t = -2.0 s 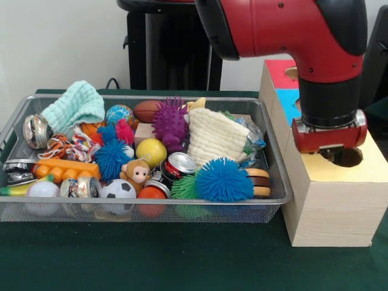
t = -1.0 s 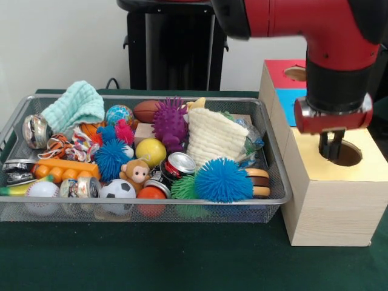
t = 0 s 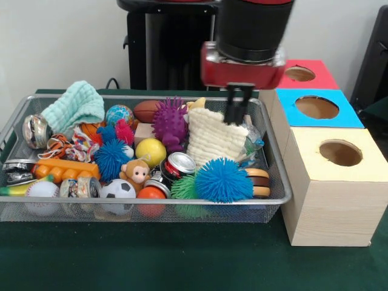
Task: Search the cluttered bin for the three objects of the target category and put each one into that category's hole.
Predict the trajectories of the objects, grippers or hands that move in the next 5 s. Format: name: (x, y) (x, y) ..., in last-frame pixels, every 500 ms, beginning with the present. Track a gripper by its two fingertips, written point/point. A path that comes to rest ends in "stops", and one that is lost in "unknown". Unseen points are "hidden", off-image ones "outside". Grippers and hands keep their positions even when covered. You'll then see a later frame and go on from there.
gripper: (227, 124)/(227, 124) (140, 136)/(140, 136) (116, 144)/(89, 140) (121, 151)/(93, 147) (121, 153)/(94, 149) (105, 149)/(78, 145) (81, 146)/(53, 141) (73, 148)/(46, 144) (102, 140)/(77, 137) (119, 133)/(95, 131) (112, 138)/(89, 136)

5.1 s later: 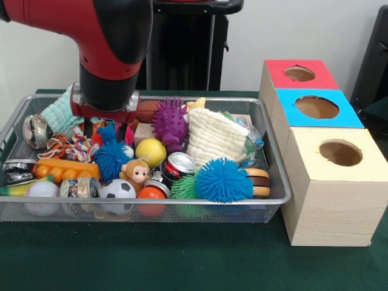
gripper: (111, 140)/(88, 138) (106, 150)/(83, 148) (92, 152)/(69, 150) (87, 151)/(64, 150) (88, 151)/(65, 149) (94, 144)/(72, 143) (94, 137)/(73, 136) (92, 149)/(70, 149) (95, 173)/(72, 173) (97, 171)/(74, 171) (96, 162)/(73, 162)

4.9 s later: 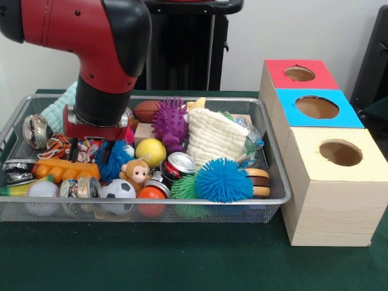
gripper: (96, 163)/(73, 163) (96, 162)/(74, 162) (95, 162)/(73, 162) (91, 163)/(70, 163) (91, 159)/(69, 159) (83, 145)/(77, 145) (77, 143)/(77, 143) (81, 142)/(72, 141) (93, 143)/(69, 143) (96, 145)/(72, 144) (101, 148)/(78, 148)

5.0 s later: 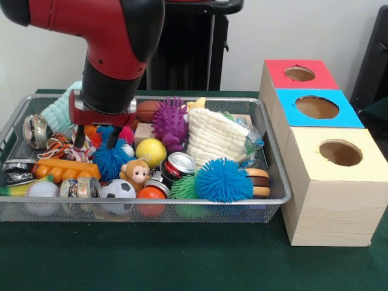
gripper: (102, 149)/(79, 149) (100, 151)/(77, 151) (92, 150)/(69, 150) (79, 153)/(69, 153) (66, 166)/(66, 166) (80, 162)/(55, 162) (87, 159)/(62, 159) (90, 160)/(65, 160) (92, 160)/(68, 160) (97, 158)/(74, 158) (104, 154)/(82, 155)

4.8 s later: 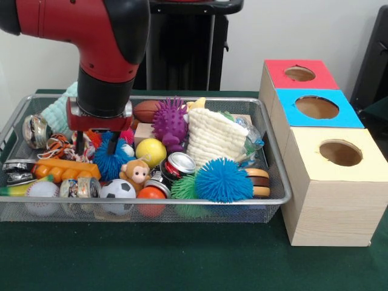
multicolored cloth bundle: (82, 147) (81, 147) (78, 147) (76, 147) (77, 147) (81, 147) (83, 148) (93, 149) (127, 154) (168, 156) (207, 152)
gripper: (102, 155)/(79, 156) (101, 151)/(78, 152) (82, 149)/(60, 149) (74, 148)/(52, 148) (78, 149)/(56, 150) (87, 152)/(65, 153) (80, 155)/(80, 155) (85, 152)/(85, 152) (121, 143)/(121, 143) (160, 140)/(160, 140) (199, 136)/(199, 136)

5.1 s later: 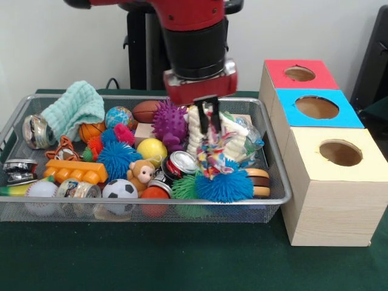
multicolored cloth bundle: (214, 152) (261, 135) (284, 124) (297, 121) (312, 118) (326, 117) (330, 125) (338, 131) (359, 129) (364, 129) (355, 130)
gripper: (216, 132)/(216, 132) (254, 118)/(254, 118) (276, 106)/(276, 106) (286, 103)/(286, 103) (302, 101)/(302, 101) (319, 99)/(319, 99) (319, 107)/(319, 107) (325, 115)/(325, 115) (352, 112)/(352, 112) (358, 110)/(358, 110) (341, 114)/(341, 114)

